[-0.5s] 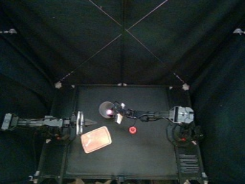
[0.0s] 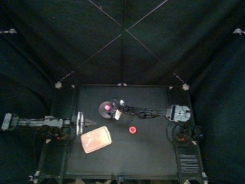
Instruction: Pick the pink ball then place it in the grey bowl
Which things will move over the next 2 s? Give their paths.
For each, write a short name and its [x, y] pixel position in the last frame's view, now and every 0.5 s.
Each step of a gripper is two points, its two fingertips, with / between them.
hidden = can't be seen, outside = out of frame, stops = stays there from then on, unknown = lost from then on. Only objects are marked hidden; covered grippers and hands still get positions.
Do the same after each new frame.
pink ball: [108, 108] [105, 113] [106, 114] stops
right gripper: [108, 104]/[105, 113] [121, 109]/[119, 118] [127, 111]/[125, 120] [134, 113]/[132, 123] [137, 114]/[135, 124]

